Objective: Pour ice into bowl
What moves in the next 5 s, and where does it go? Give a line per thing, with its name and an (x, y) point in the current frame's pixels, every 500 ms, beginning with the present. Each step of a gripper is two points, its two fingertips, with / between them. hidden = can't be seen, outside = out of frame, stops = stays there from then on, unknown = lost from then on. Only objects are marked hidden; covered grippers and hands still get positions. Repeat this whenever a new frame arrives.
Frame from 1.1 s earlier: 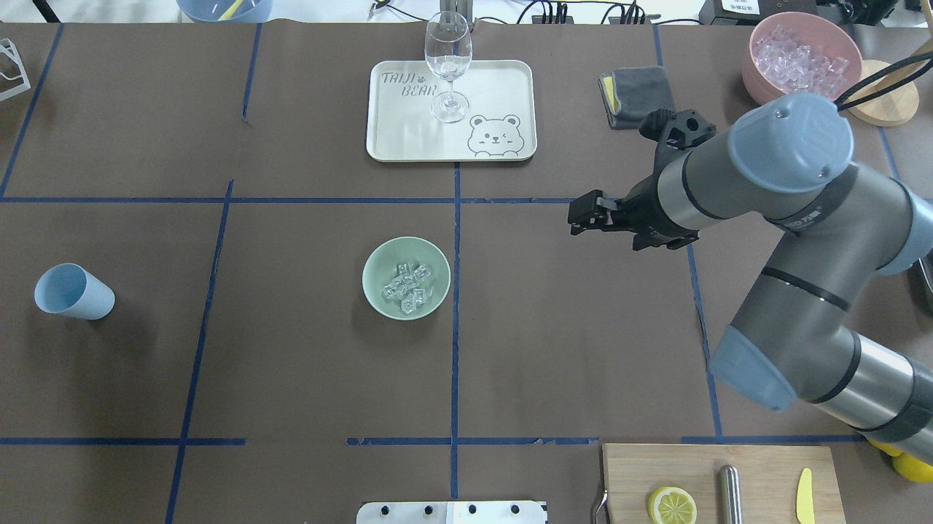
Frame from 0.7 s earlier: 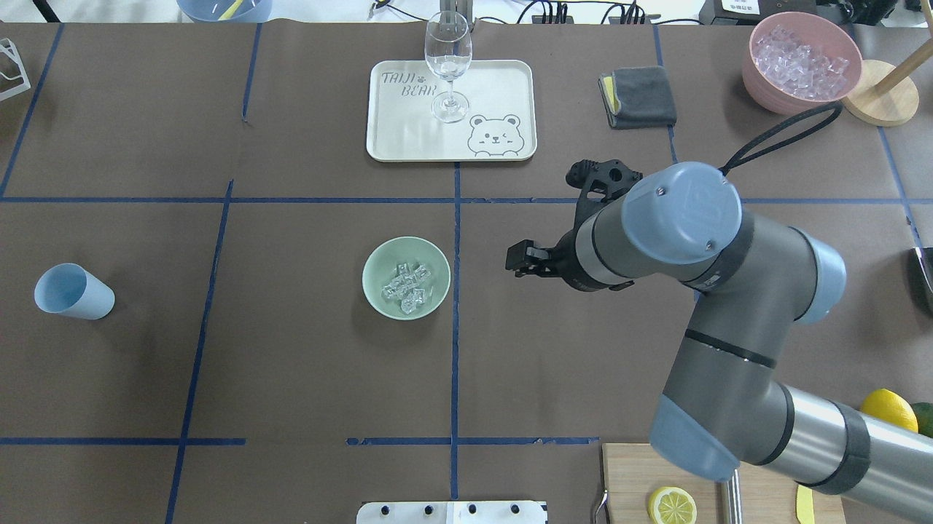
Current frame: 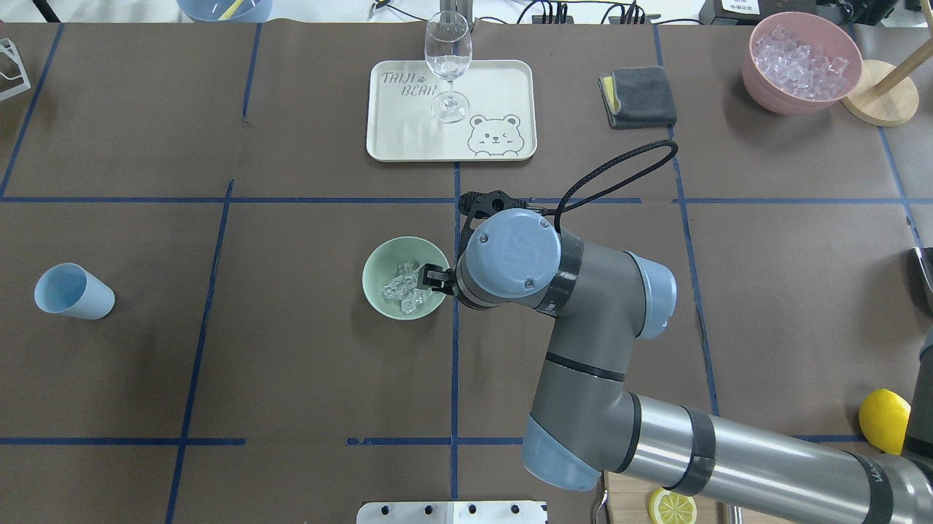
green bowl with ice: (407, 278) (407, 278) (407, 278) (404, 279) (412, 275) (530, 230) (655, 239) (753, 254) (780, 275) (785, 283) (784, 285)
robot's right gripper: (441, 286)/(498, 295) (424, 276)/(476, 286) (426, 280)/(465, 287) (436, 289)/(453, 292) (453, 274)/(456, 275) (567, 246)/(570, 247) (707, 239)/(709, 240) (795, 263)/(797, 263) (814, 282)/(817, 282) (818, 290)/(820, 290) (818, 291)/(820, 291)

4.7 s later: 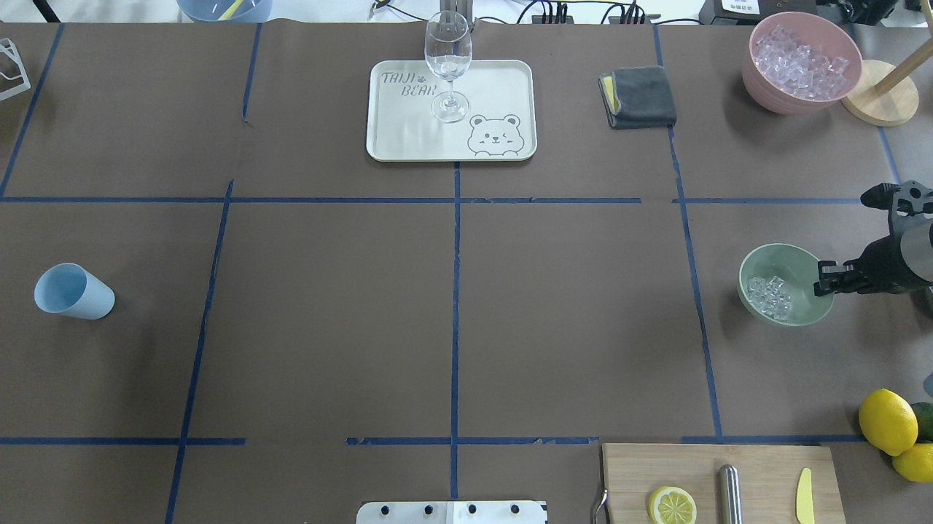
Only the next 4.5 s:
robot's right gripper: (818, 290)/(820, 291) (817, 291)/(820, 291) (810, 289)/(834, 292) (837, 252)/(889, 262) (926, 224)/outside outside outside outside outside outside

